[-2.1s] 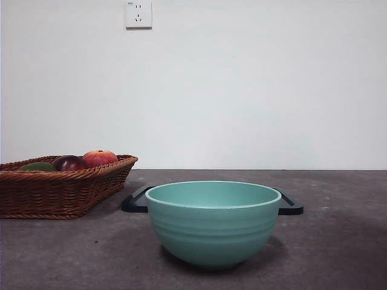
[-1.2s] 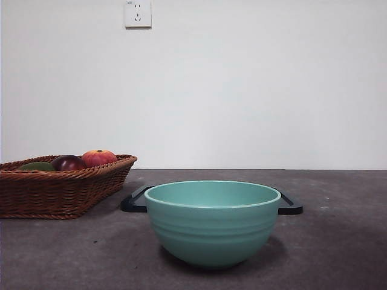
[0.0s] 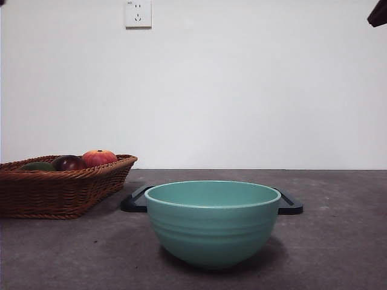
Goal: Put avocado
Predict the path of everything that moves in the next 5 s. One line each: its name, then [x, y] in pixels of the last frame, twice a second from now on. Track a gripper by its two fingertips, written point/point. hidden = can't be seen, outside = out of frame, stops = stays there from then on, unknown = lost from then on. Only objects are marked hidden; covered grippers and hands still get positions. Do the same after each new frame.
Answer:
green avocado: [38, 179] [38, 179] [38, 179] [38, 179] [38, 179] [38, 179] [38, 179] [34, 150] [68, 57] [147, 57] [198, 174]
left gripper: outside outside outside outside [0, 130]/[60, 124] [11, 180]/[69, 176] [17, 193]/[60, 190] [15, 164]/[57, 162] [46, 65]/[96, 66] [123, 73]/[181, 70] [178, 188]/[231, 186]
right gripper: [336, 0]/[369, 24] outside [349, 0]/[382, 14] [351, 0]/[384, 16] stops

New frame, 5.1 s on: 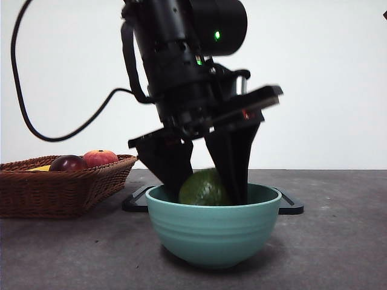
green avocado: [208, 198] [210, 207] [213, 214] [214, 215] [214, 215] [214, 215] [214, 215] [215, 215] [216, 200] [210, 170] [202, 168]
teal bowl: [213, 223] [213, 223] [210, 222] [211, 224] [211, 224] [211, 224] [211, 224] [212, 223] [212, 206] [204, 174] [202, 171]
left gripper: [189, 211]/[241, 210] [192, 221]/[244, 219] [192, 198]/[257, 189] [167, 96]/[235, 84] [117, 5]/[180, 0] outside outside outside outside outside outside
right gripper: [351, 0]/[384, 16] [351, 0]/[384, 16] [351, 0]/[384, 16] [351, 0]/[384, 15] [348, 0]/[381, 14] [331, 1]/[368, 23] [273, 70]/[329, 114] [249, 196]/[296, 211] [262, 203]/[273, 203] [245, 170]/[252, 169] [232, 167]/[240, 168]

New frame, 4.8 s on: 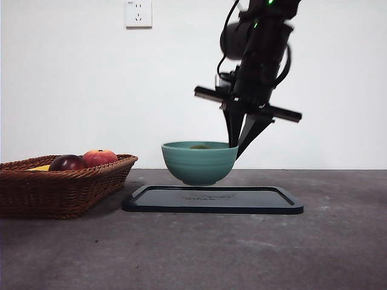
green avocado: [200, 159] [205, 178] stops
teal bowl: [200, 163] [205, 180] stops
right gripper: [233, 159]/[236, 159] [232, 177]/[245, 179] outside outside outside outside outside outside outside outside outside

